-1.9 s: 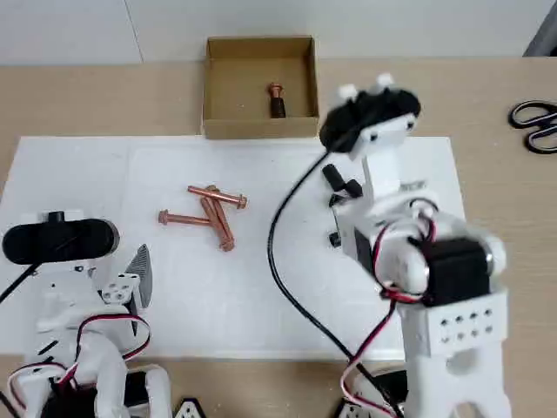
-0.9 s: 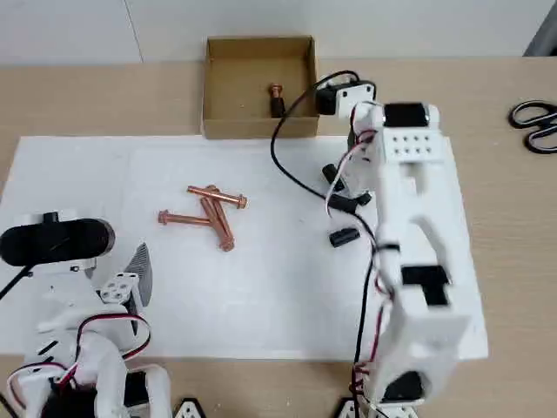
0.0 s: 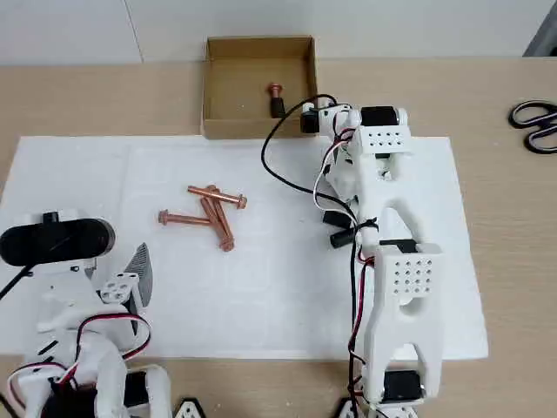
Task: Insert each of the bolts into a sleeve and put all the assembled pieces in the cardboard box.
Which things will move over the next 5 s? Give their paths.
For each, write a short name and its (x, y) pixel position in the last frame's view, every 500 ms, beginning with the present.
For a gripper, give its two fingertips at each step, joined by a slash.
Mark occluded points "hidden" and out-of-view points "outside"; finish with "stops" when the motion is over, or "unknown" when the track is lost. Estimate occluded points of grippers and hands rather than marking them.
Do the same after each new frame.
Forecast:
black sleeve: hidden hidden (366, 189) (366, 200) (366, 212) (366, 213) (368, 213) (372, 197) (374, 207) (376, 216) (376, 216)
black sleeve: (333, 178) (332, 179) (316, 183) stops
left gripper: (92, 254)/(144, 243) (92, 254)/(144, 243) (92, 254)/(144, 243) (92, 254)/(144, 243) (92, 254)/(144, 243) (92, 254)/(144, 243) (92, 254)/(144, 243) (88, 237)/(142, 232) (124, 227)/(171, 208) (156, 223)/(195, 193) (167, 238)/(197, 206)
right gripper: (341, 200)/(370, 195) (346, 198)/(371, 193) (350, 189)/(378, 185) (350, 201)/(378, 196) (350, 212)/(378, 207) (352, 212)/(377, 208) (359, 212)/(379, 208) (362, 194)/(382, 191) (364, 205)/(384, 201) (365, 213)/(386, 210) (365, 213)/(386, 210)

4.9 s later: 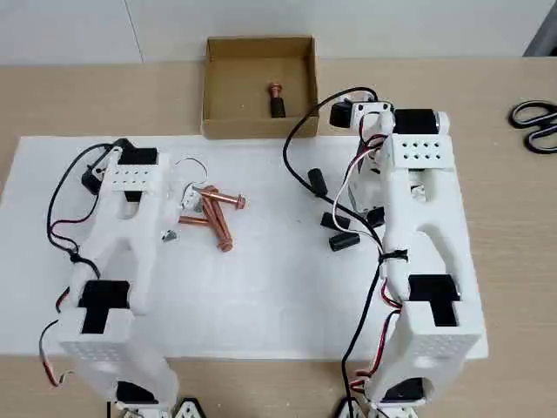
copper bolt: (184, 219) (184, 219) (184, 220) (185, 225) (186, 223) (178, 213) (168, 218) (161, 223) (157, 225) (155, 225) (152, 226)
left gripper: (167, 239)/(198, 207) (169, 234)/(196, 203) (170, 232)/(188, 212) (171, 233)/(185, 219) (171, 226)/(183, 216) (168, 208)/(182, 203) (162, 210)/(178, 212) (156, 211)/(176, 213) (152, 210)/(172, 212) (148, 207)/(165, 209) (144, 205)/(158, 206)

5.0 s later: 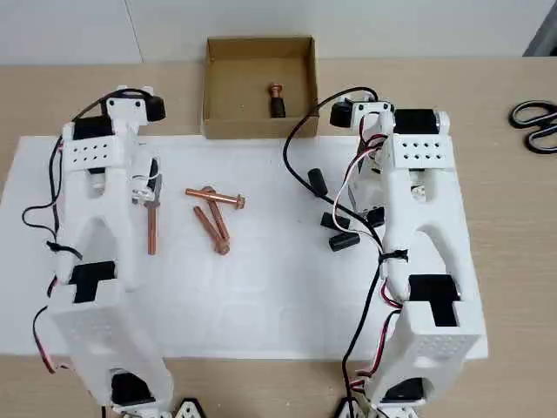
copper bolt: (152, 226) (152, 226) (151, 224) (148, 215) (142, 192) (136, 170) (186, 175) (249, 187) (278, 201) (279, 209) (279, 214)
black sleeve: (376, 216) (376, 216) (376, 216) (378, 214) (384, 209) (390, 204) (360, 217) (321, 235) (298, 246) (294, 248) (292, 253)
left gripper: (144, 205)/(158, 206) (144, 209)/(159, 211) (144, 212)/(159, 213) (140, 205)/(157, 206) (132, 185)/(152, 182) (124, 165)/(147, 159) (171, 166)/(194, 160) (232, 173)/(254, 167) (260, 184)/(282, 179) (263, 191)/(284, 185) (263, 196)/(285, 191)
right gripper: (365, 213)/(386, 210) (365, 213)/(386, 210) (365, 213)/(386, 210) (367, 212)/(388, 208) (371, 210)/(395, 205) (376, 207)/(402, 201) (347, 220)/(371, 213) (309, 237)/(331, 229) (286, 248)/(307, 239) (283, 251)/(304, 241) (281, 255)/(302, 245)

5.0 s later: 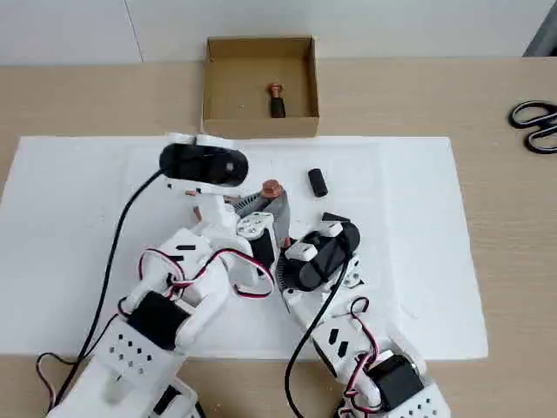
copper bolt: (279, 214) (281, 218) (284, 229) (288, 244) (290, 252) (305, 253) (326, 189) (316, 96) (298, 89) (298, 93) (298, 97)
black sleeve: (292, 253) (292, 253) (292, 254) (292, 254) hidden hidden hidden hidden hidden hidden (299, 107)
left gripper: (263, 196)/(285, 191) (265, 199)/(286, 194) (269, 210)/(290, 209) (273, 226)/(294, 226) (252, 230)/(283, 239) (196, 226)/(239, 238) (146, 215)/(192, 223) (144, 214)/(191, 223) (145, 215)/(191, 224) stops
right gripper: (281, 255)/(302, 245) (281, 255)/(302, 245) (282, 256)/(302, 246) (282, 257)/(302, 246) (280, 255)/(301, 246) (291, 250)/(313, 242) (312, 190)/(335, 183) (304, 104)/(325, 98) (290, 95)/(311, 89) (295, 85)/(319, 79) (299, 76)/(327, 68)

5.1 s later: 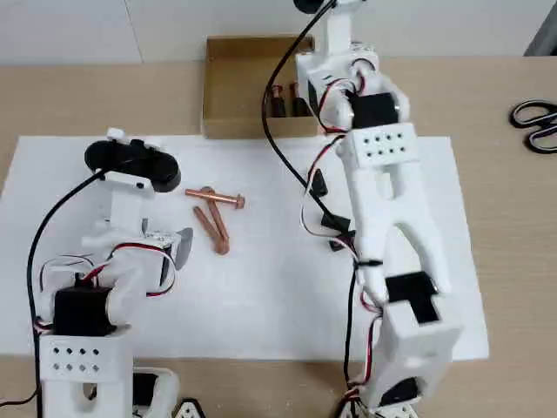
black sleeve: (318, 182) (318, 182) (318, 182) (318, 182) (318, 181) (323, 177) (338, 175) (355, 212) (371, 256) (378, 258) (378, 262)
right gripper: (300, 74)/(329, 66) (330, 124)/(366, 115) (329, 165)/(361, 159) (305, 179)/(334, 173) (306, 183)/(329, 179) (313, 176)/(333, 172) (328, 173)/(348, 170) (344, 209)/(365, 207) (360, 253)/(381, 251) (366, 255)/(387, 252) (367, 259)/(388, 256)

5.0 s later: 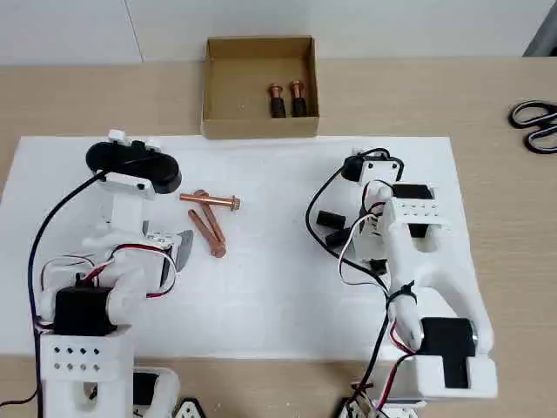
copper bolt: (211, 200) (211, 200) (211, 200) (211, 200) (211, 200) hidden hidden hidden hidden (168, 212) (162, 230)
black sleeve: (378, 262) (380, 245) (380, 239) (380, 239) (380, 239) (380, 239) (380, 239) hidden hidden hidden hidden
left gripper: (147, 221)/(192, 230) (146, 226)/(192, 234) (158, 217)/(198, 228) (178, 199)/(208, 217) (193, 189)/(215, 211) (201, 191)/(216, 213) (209, 192)/(218, 214) (193, 196)/(204, 210) (177, 199)/(191, 207) (162, 205)/(179, 207) (155, 222)/(171, 223)
right gripper: (367, 259)/(388, 256) (369, 242)/(390, 240) (370, 235)/(391, 233) (370, 235)/(391, 233) (370, 235)/(391, 233) (370, 235)/(391, 233) (370, 235)/(391, 233) (375, 223)/(396, 220) (379, 210)/(401, 207) (383, 200)/(405, 197) (382, 201)/(405, 197)

